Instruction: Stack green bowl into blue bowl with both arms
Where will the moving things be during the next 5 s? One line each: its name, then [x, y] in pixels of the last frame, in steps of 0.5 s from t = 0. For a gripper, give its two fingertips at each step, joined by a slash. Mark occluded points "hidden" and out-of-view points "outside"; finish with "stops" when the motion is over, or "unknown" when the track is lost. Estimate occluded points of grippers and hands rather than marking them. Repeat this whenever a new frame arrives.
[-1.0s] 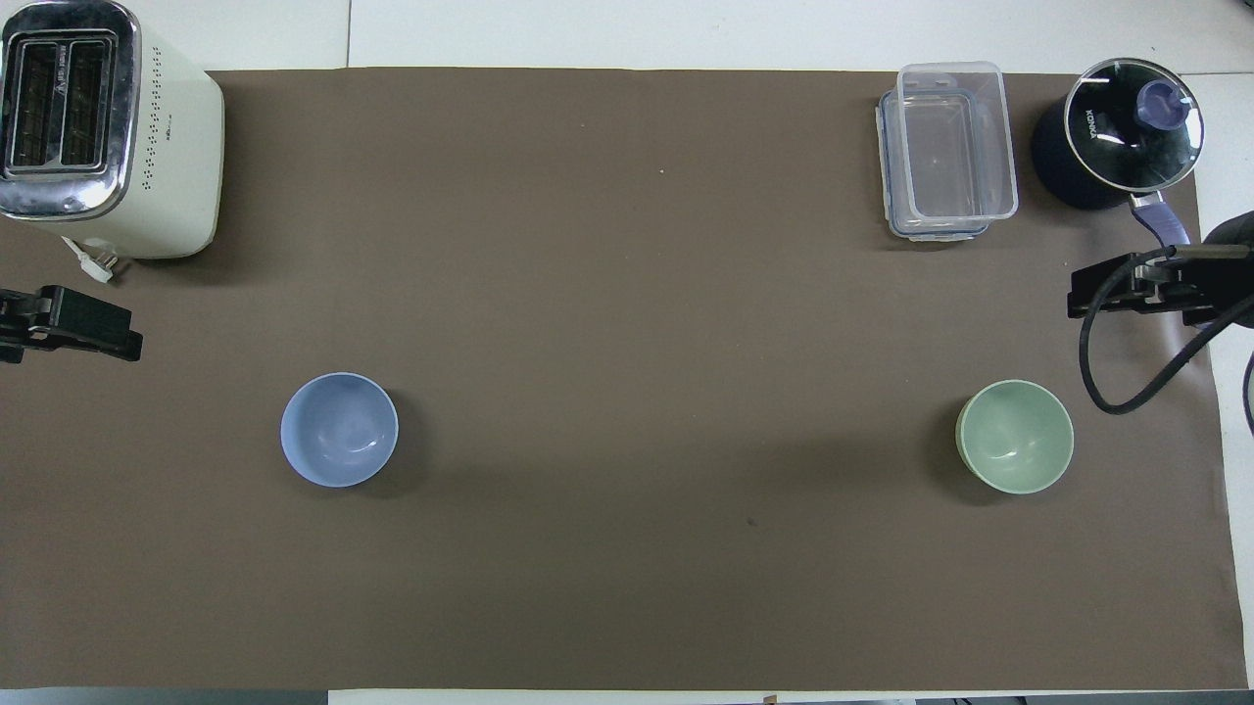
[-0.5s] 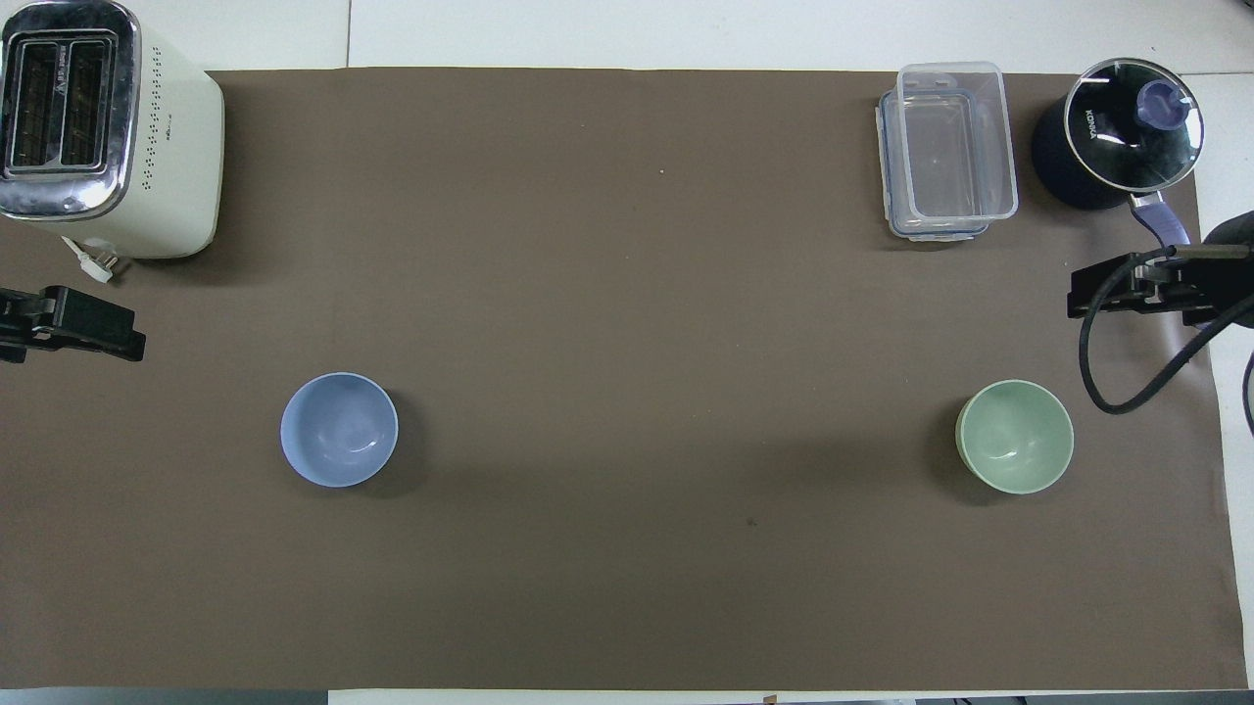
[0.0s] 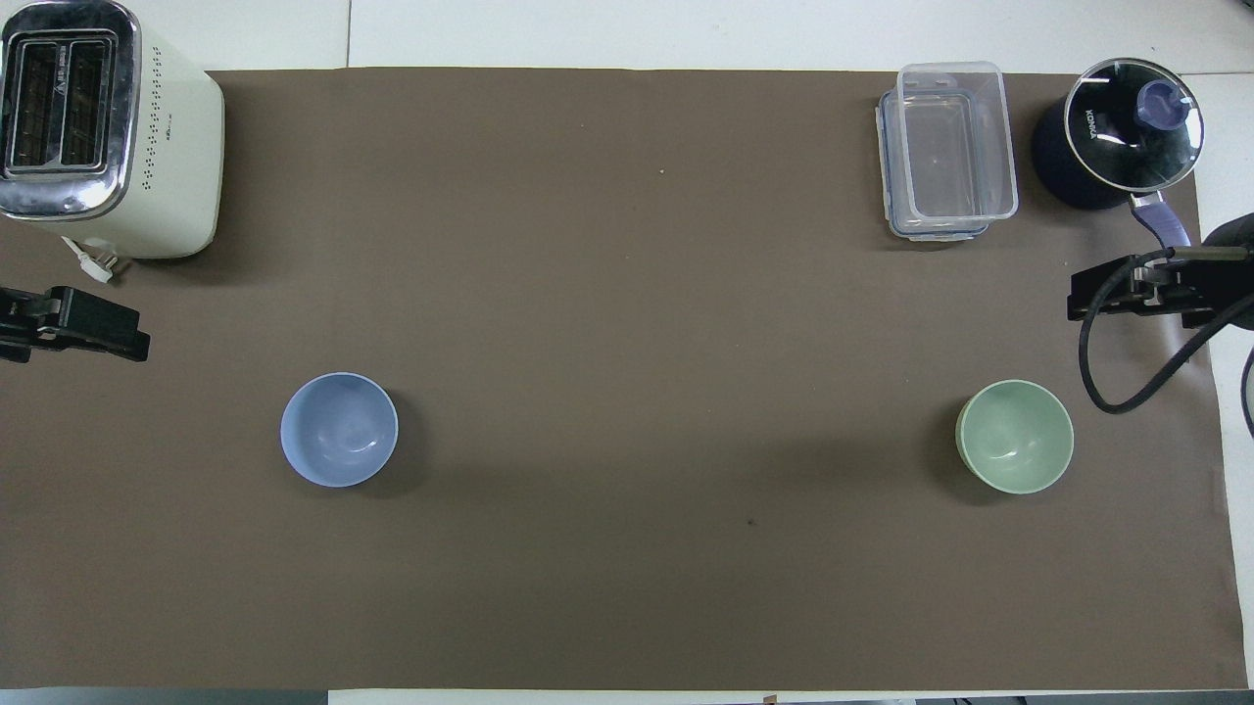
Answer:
blue bowl: [339, 429] [339, 429] [339, 429] [339, 429] [339, 429] [346, 427] [375, 398] [480, 367] [597, 427] [654, 456] [654, 456]
green bowl: [1015, 437] [1015, 437] [1015, 437] [1015, 437] [1015, 437] [1016, 446] [1035, 423] [1048, 389] [1021, 361] [968, 345] [825, 362]
robot's left gripper: [136, 343]/[25, 346] [177, 342]/[75, 345] [278, 390]/[200, 392] [303, 409]/[231, 409] [321, 427]/[256, 424] [303, 431]/[292, 431] [308, 383]/[305, 383] [560, 413]/[557, 412] [602, 451]/[599, 451] [623, 449]/[584, 446] [393, 318]/[308, 332]
robot's right gripper: [1187, 327]/[1080, 319] [1178, 401]/[1086, 391] [1159, 447]/[1076, 438] [1126, 446]/[1049, 437] [1087, 455]/[1034, 453] [1061, 451]/[1057, 450] [1096, 421]/[1092, 421] [1117, 378]/[1112, 378] [1123, 360]/[1118, 360] [1029, 350]/[1024, 350] [893, 374]/[888, 373]

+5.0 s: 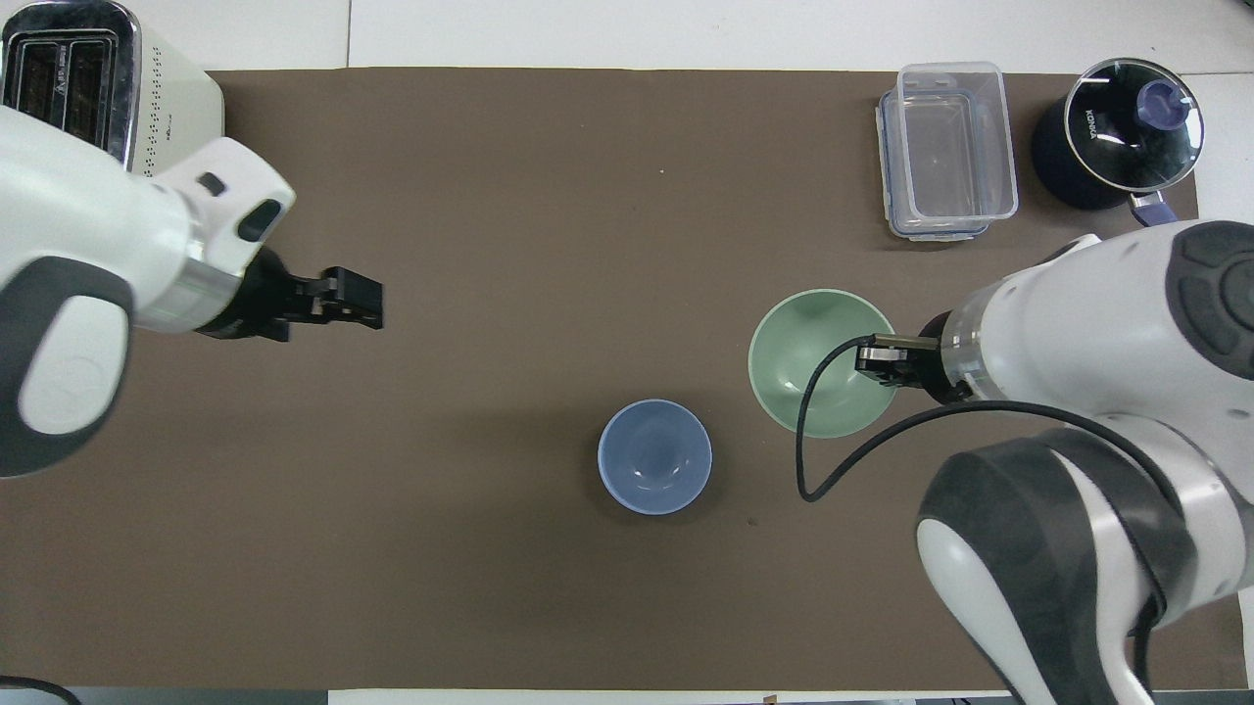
green bowl: [823, 362] [690, 394] [660, 431] [655, 443] [656, 447] stops
robot's left gripper: [386, 317]/[301, 330] [203, 337]/[109, 343] [136, 348]/[24, 352] [145, 347]/[36, 351] [147, 346]/[37, 350] [148, 346]/[38, 349] [141, 344]/[32, 348] stops
robot's right gripper: [890, 374]/[885, 373] [745, 405]/[740, 404] [716, 440]/[713, 440] [710, 452]/[706, 451] [711, 455]/[708, 455] [713, 456]/[705, 455] [767, 438]/[699, 424] [960, 373]/[876, 346] [1092, 330]/[997, 299] [1157, 312]/[1054, 286] [1170, 322]/[1063, 302]

